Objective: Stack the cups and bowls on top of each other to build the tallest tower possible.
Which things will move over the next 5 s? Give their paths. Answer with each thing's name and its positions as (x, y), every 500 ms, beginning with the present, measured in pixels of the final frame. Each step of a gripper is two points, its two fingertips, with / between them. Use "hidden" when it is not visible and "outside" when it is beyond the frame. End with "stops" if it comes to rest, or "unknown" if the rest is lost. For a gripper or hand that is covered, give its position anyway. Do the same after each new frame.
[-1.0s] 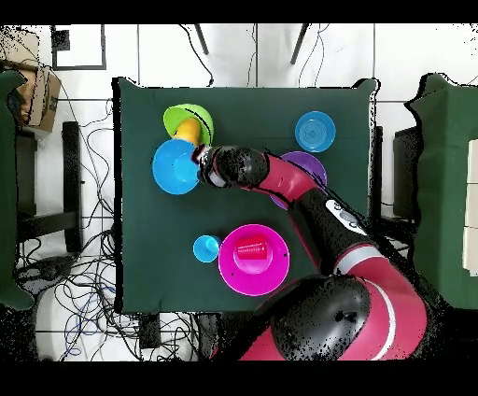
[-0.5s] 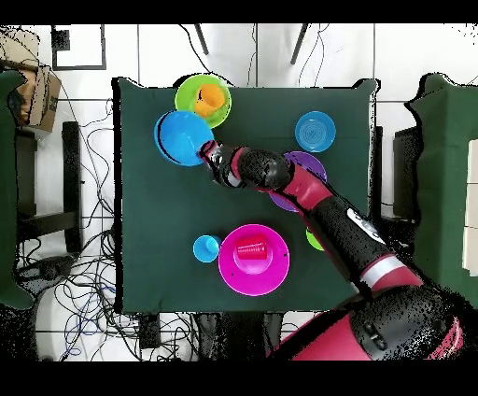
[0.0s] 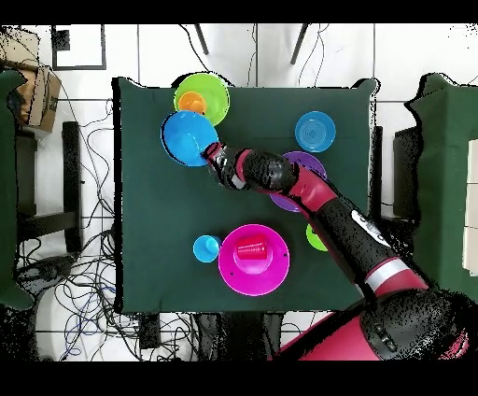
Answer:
large blue bowl: (190, 138) (180, 137) (168, 141) (158, 140) (159, 125) (166, 114) (170, 107) (176, 100) (182, 91) (185, 87) (187, 87)
gripper: (204, 155)/(204, 155) (197, 153)/(197, 153) (191, 155)/(191, 155) (183, 154)/(183, 154) (184, 138)/(184, 138) (193, 123)/(193, 123) (197, 115)/(197, 115) (203, 105)/(203, 105) (209, 93)/(209, 93) (212, 90)/(212, 90) (214, 90)/(214, 90)

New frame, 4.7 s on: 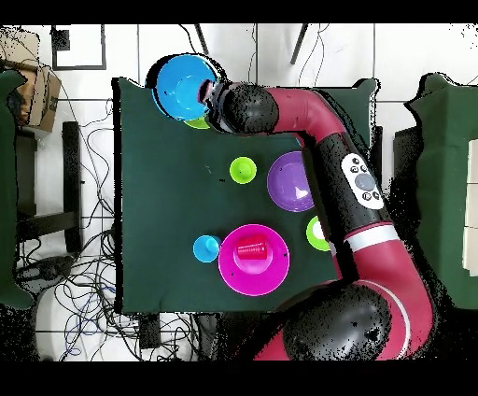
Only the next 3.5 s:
gripper: (213, 90)/(213, 90) (214, 90)/(214, 90) (211, 88)/(220, 92) (209, 86)/(224, 92) (210, 86)/(224, 91) (210, 85)/(224, 90) (209, 82)/(223, 88) (208, 77)/(223, 83)

